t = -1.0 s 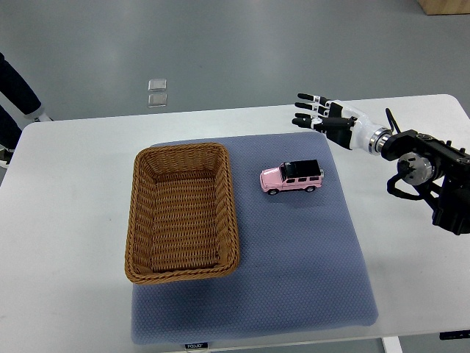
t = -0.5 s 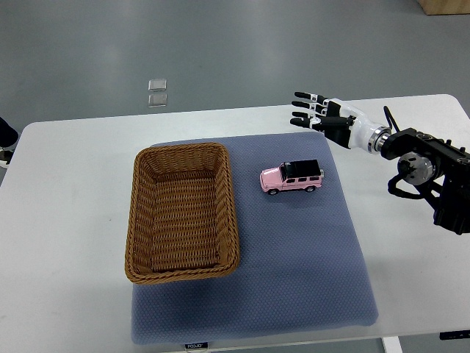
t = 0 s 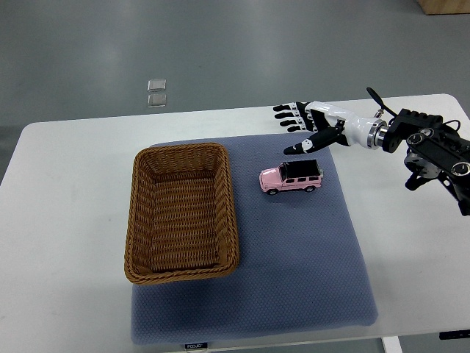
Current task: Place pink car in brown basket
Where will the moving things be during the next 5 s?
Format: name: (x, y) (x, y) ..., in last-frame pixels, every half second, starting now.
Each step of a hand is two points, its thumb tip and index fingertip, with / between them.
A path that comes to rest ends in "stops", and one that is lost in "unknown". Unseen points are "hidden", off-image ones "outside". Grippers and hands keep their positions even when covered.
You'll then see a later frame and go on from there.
pink toy car with black roof: (292, 177) (292, 177) (292, 177) (290, 177) (287, 175) (285, 162) (261, 155) (199, 175) (185, 190) (184, 202) (182, 205)
white and black robot hand: (284, 152)/(274, 109) (307, 161)/(271, 128) (308, 182)/(267, 152) (311, 186)/(276, 156) (311, 184)/(282, 157) (309, 172)/(283, 145) (286, 165)/(260, 136) (227, 182)/(196, 151) (212, 196)/(182, 167) (215, 200)/(174, 163) (220, 154)/(201, 104)

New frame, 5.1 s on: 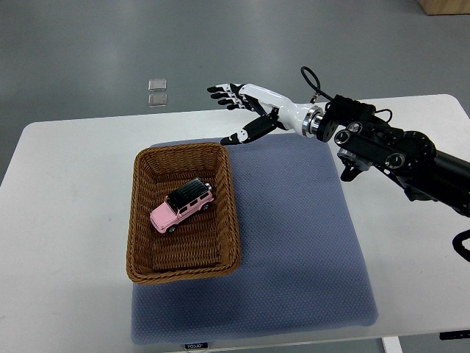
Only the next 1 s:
white and black robot hand: (221, 142)/(208, 90) (277, 105)/(285, 78) (291, 109)/(299, 90)

